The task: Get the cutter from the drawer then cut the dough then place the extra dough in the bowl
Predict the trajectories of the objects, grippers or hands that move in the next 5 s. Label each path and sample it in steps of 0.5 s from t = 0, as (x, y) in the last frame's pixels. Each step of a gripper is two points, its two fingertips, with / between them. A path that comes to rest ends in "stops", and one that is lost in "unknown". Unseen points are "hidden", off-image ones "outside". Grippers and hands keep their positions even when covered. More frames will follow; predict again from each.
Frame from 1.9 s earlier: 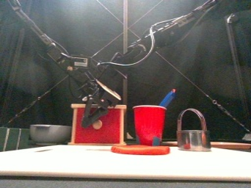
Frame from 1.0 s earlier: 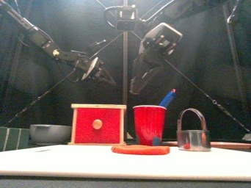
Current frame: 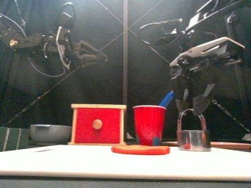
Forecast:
metal cutter with handle: (193, 133) (198, 131) (168, 107) (139, 111) (143, 116) (142, 122) (142, 126) stops
left gripper: (107, 58)/(106, 61) (103, 67)/(102, 69) (107, 75)/(105, 78) (104, 78)/(102, 81) (101, 79)/(100, 82) (101, 79)/(99, 82) (100, 81)/(98, 84) (100, 79)/(98, 83) (110, 71)/(110, 80) (131, 75)/(129, 87) (139, 85)/(136, 95)
right gripper: (182, 114)/(196, 115) (189, 120)/(194, 121) (163, 97)/(167, 97) (136, 101)/(138, 102) (141, 105)/(143, 106) (138, 110)/(140, 111) (136, 114)/(138, 115) (132, 104)/(135, 106) (138, 86)/(142, 89) (147, 84)/(150, 89) (148, 91)/(151, 93)

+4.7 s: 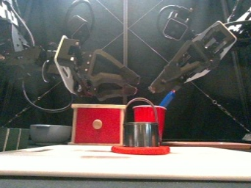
metal cutter with handle: (141, 126) (141, 126) (141, 126) (141, 126) (141, 126) (140, 126) (139, 128) (139, 130) (139, 131) (140, 130) (142, 126)
left gripper: (139, 80)/(136, 91) (139, 88)/(136, 98) (139, 96)/(135, 105) (138, 103)/(134, 111) (139, 109)/(133, 116) (138, 110)/(133, 117) (136, 119)/(132, 122) (138, 125)/(133, 128) (138, 126)/(134, 129) (139, 126)/(134, 128) (138, 120)/(133, 123)
right gripper: (149, 88)/(153, 93) (147, 92)/(150, 92) (144, 96)/(146, 92) (142, 106)/(147, 101) (147, 114)/(150, 114) (143, 112)/(145, 112) (141, 115)/(143, 117) (142, 121)/(145, 123) (142, 127)/(146, 129) (143, 126)/(147, 128) (145, 123)/(148, 125)

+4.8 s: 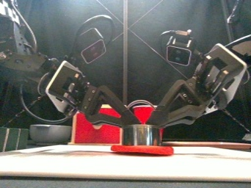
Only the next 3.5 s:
metal cutter with handle: (142, 126) (143, 126) (144, 126) (146, 126) (147, 127) stops
flat red dough: (142, 150) (144, 149) (146, 149) (147, 149) (148, 151) stops
left gripper: (140, 124)/(135, 127) (134, 112)/(130, 116) (128, 99)/(125, 104) (123, 97)/(121, 102) (126, 124)/(124, 127) (127, 140)/(125, 142) (128, 143)/(126, 145) (128, 143)/(126, 146)
right gripper: (145, 124)/(149, 126) (144, 123)/(147, 123) (142, 121)/(145, 120) (142, 117)/(144, 111) (143, 107)/(144, 98) (140, 107)/(144, 109) (140, 108)/(144, 113) (140, 114)/(144, 118)

